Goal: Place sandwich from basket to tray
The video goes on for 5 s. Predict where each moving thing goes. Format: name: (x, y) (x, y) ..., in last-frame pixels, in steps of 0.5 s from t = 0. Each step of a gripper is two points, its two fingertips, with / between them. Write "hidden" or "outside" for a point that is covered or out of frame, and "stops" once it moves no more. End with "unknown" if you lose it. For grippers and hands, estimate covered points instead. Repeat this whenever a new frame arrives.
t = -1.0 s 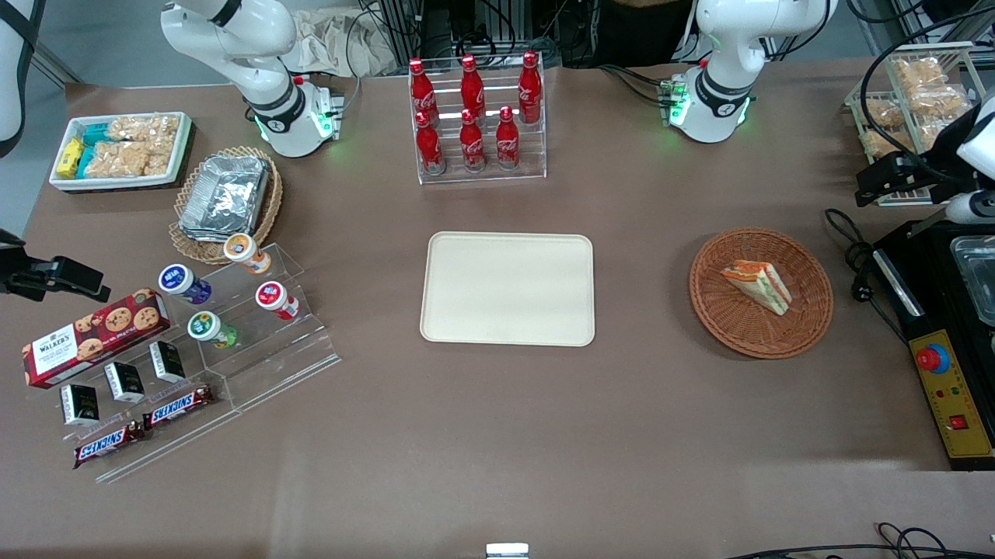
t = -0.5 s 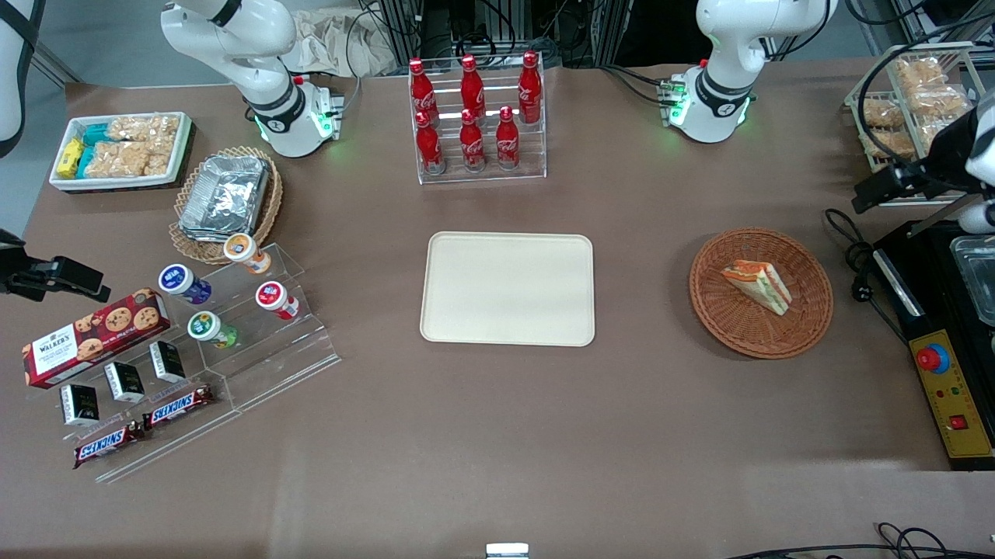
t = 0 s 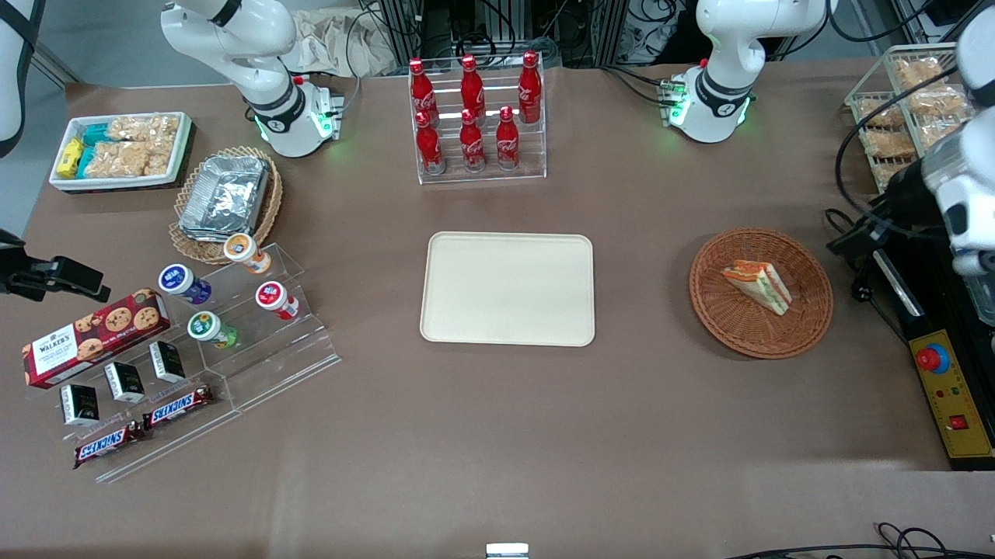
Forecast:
wrapped triangular sandwich: (759, 284) (759, 284) (759, 284) (759, 284) (757, 285) (771, 278) (800, 254) (814, 233) (682, 246) (596, 275) (575, 289)
gripper: (835, 250)/(872, 211) (782, 288)/(801, 249) (767, 292)/(780, 256) (759, 295)/(770, 261) (752, 294)/(759, 274) (760, 286)/(764, 275) (816, 249)/(823, 241) (812, 219)/(822, 213) (663, 214)/(675, 212) (576, 248)/(587, 247) (560, 270)/(569, 270)

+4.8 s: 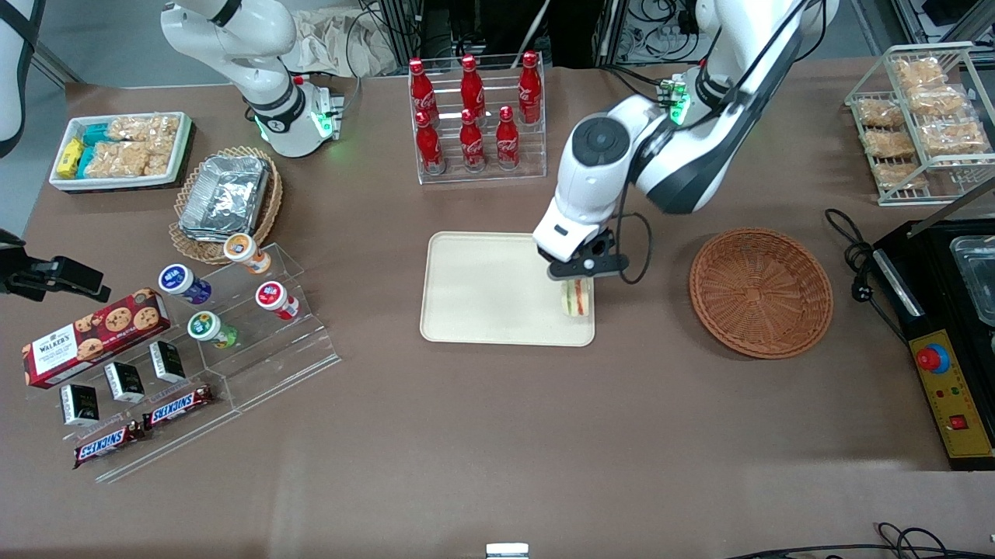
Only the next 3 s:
gripper: (563, 265)/(573, 264) (563, 272)/(572, 271) (557, 278)/(576, 278) (545, 284)/(587, 281) (574, 278)/(625, 261) (704, 237)/(765, 220) (846, 204)/(915, 197)

